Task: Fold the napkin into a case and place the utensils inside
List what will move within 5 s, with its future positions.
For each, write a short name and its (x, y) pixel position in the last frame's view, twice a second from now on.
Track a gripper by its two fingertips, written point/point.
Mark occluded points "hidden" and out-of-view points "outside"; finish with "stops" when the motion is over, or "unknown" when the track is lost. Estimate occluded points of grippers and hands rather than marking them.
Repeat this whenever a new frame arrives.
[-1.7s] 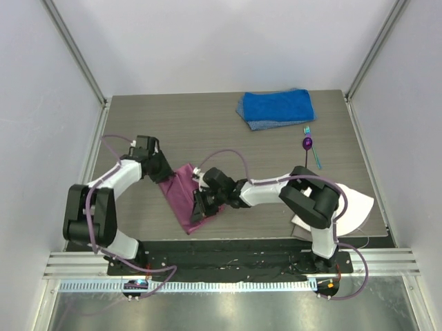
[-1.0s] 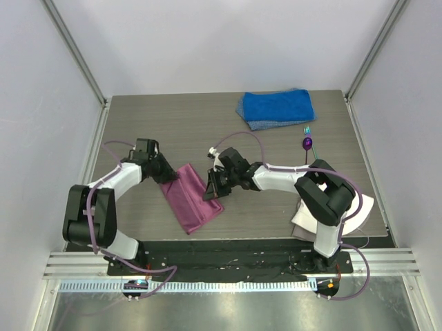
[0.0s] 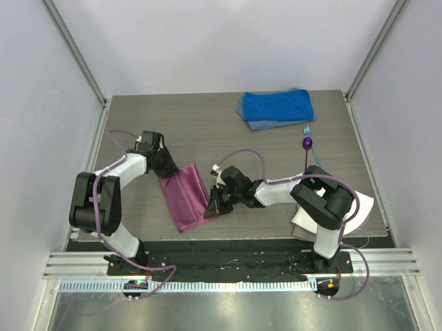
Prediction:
robot's left gripper: (175, 174)/(179, 170) (179, 188)/(181, 187) (179, 217)/(179, 217) (181, 217)/(182, 217) (180, 228)/(181, 227) (176, 194)/(179, 192) (178, 187)/(180, 186) (185, 178)/(193, 174) (201, 206)/(216, 206) (206, 221)/(219, 222) (207, 220)/(216, 221)
robot's right gripper: (206, 216)/(206, 216) (204, 197)/(204, 197) (204, 207)/(204, 207) (205, 209)/(205, 209) (204, 209)/(204, 209) (205, 210)/(205, 210) (204, 212)/(204, 212) (204, 206)/(206, 206) (238, 178)/(248, 181) (247, 183)/(257, 187) (244, 185)/(255, 188)

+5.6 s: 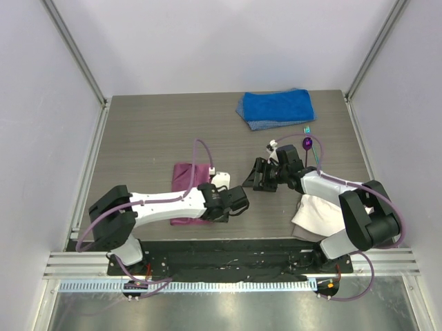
robot's left gripper: (209, 215)/(220, 216) (209, 216)/(218, 217) (213, 218)/(215, 218) (214, 214)/(214, 214) (210, 212)/(210, 212) stops
robot's right gripper: (243, 185)/(254, 188) (243, 186)/(254, 189) (242, 185)/(253, 188) (233, 184)/(244, 188) (218, 178)/(229, 181) (211, 176)/(220, 179) (209, 174)/(216, 177) (210, 174)/(214, 176) (208, 174)/(215, 177) (207, 174)/(215, 177) (206, 181)/(214, 184)

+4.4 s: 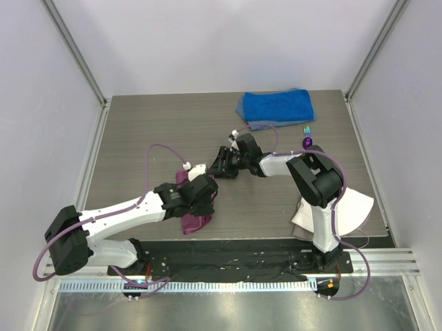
magenta napkin: (197, 199) (197, 200) (198, 200) (204, 201) (205, 200) (208, 199) (216, 197) stops
robot's left gripper: (212, 210)/(212, 210) (212, 210)/(212, 210) (214, 211)/(214, 211) (215, 210)/(223, 209) (197, 185)/(197, 184) (200, 185)/(201, 185) (207, 184)/(207, 184) (205, 189)/(205, 189) (210, 183)/(210, 183) stops
robot's right gripper: (207, 174)/(215, 177) (206, 181)/(214, 184) (209, 179)/(213, 181) (214, 179)/(214, 179) (215, 178)/(215, 178) (216, 179)/(216, 179) (213, 176)/(213, 176) (221, 173)/(221, 173) (218, 173)/(218, 173) (208, 175)/(208, 175) (211, 183)/(211, 183)

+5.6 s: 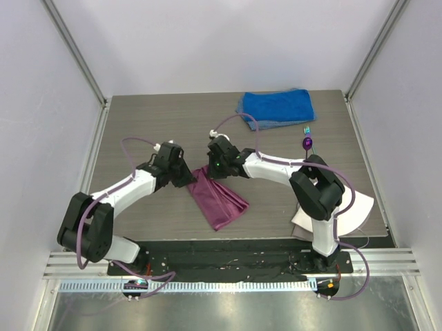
magenta napkin: (216, 197) (215, 198) (212, 200) (210, 200) stops
robot's left gripper: (196, 180)/(196, 180) (196, 180)/(197, 180) (201, 177)/(201, 177) (201, 177)/(201, 177) (194, 169)/(195, 169) (183, 181)/(183, 181) (185, 181)/(185, 181) (186, 181)/(186, 181) (186, 181)/(186, 181) (187, 176)/(188, 174) (190, 175)/(191, 173)
robot's right gripper: (209, 177)/(209, 177) (210, 178)/(210, 178) (204, 176)/(204, 176) (204, 182)/(204, 182) (204, 182)/(204, 182) (202, 180)/(202, 180) (199, 183)/(200, 182) (196, 180)/(198, 179) (192, 184)/(196, 183) (195, 187)/(201, 185) (197, 187)/(205, 185)

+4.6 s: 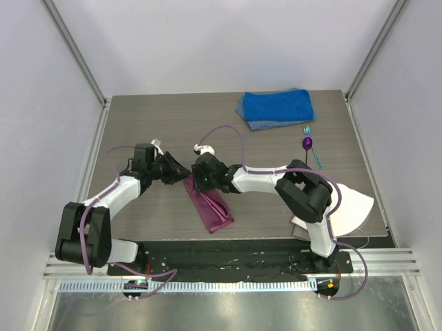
robot's left gripper: (188, 175)/(190, 172) (190, 175)/(191, 173) (192, 174)/(194, 171) (198, 172)/(199, 171) (198, 174)/(199, 173) (191, 179)/(191, 178) (189, 179)/(190, 179) (190, 178)/(191, 178) (189, 176)/(190, 176) (187, 176)/(188, 175) (181, 172)/(182, 172)
robot's right gripper: (194, 187)/(201, 185) (196, 186)/(204, 184) (193, 183)/(198, 183) (195, 186)/(196, 186) (196, 187)/(196, 187) (203, 184)/(206, 183) (214, 210)/(217, 210) (214, 204)/(218, 202) (192, 185)/(200, 181) (186, 184)/(193, 179) (186, 184)/(192, 180)

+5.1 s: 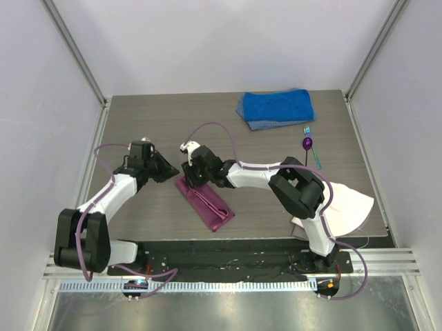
magenta napkin: (205, 201) (206, 201) (207, 202) (208, 202) (209, 202) (209, 205) (207, 210) (207, 211) (206, 212) (201, 209) (202, 204)
robot's left gripper: (177, 172)/(178, 171) (179, 181)/(182, 179) (185, 184)/(189, 183) (187, 183)/(191, 182) (189, 184)/(189, 183) (189, 181)/(189, 181) (189, 182)/(189, 182) (189, 183)/(189, 183) (190, 183)/(190, 183) (188, 183)/(188, 183) (187, 187)/(187, 187)
robot's right gripper: (187, 183)/(192, 179) (190, 179)/(190, 179) (194, 177)/(194, 177) (194, 177)/(194, 177) (195, 178)/(195, 178) (194, 182)/(194, 182) (193, 187)/(193, 187) (196, 189)/(196, 189) (193, 188)/(193, 188) (189, 187)/(189, 187) (185, 180)/(185, 180)

